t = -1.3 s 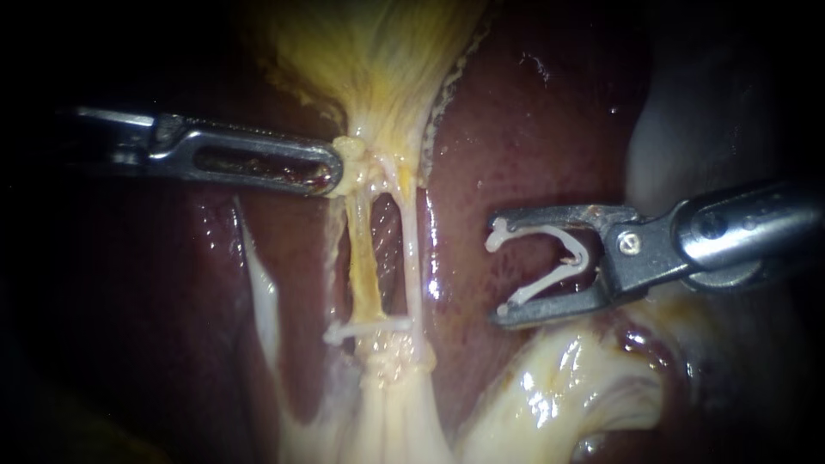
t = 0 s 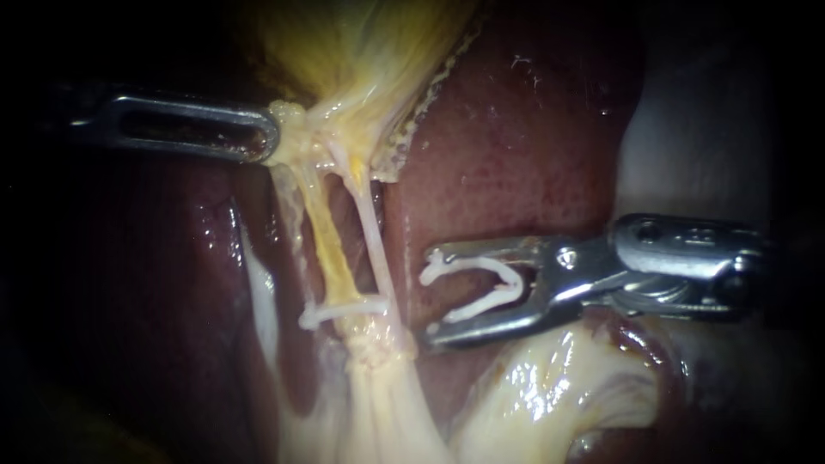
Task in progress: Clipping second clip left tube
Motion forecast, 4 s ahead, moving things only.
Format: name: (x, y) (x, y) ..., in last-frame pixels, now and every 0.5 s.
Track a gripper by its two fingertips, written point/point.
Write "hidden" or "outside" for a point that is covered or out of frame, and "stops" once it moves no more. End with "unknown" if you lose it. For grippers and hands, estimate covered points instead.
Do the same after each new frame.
white surgical clip: (474, 287) (418, 289) (400, 286) (396, 282) (391, 278) (367, 280) (340, 307) (330, 309) (325, 304)
left gripper: (278, 138)/(276, 128) (281, 140)/(278, 130) (282, 142)/(280, 131) (285, 144)/(282, 133) (287, 145)/(284, 135) stops
right gripper: (425, 254)/(424, 340) (375, 256)/(367, 338) (362, 259)/(352, 335) (358, 256)/(350, 327) (354, 253)/(348, 320) (325, 256)/(319, 324) (296, 280)/(294, 353) (283, 292)/(284, 340) (276, 298)/(277, 320)

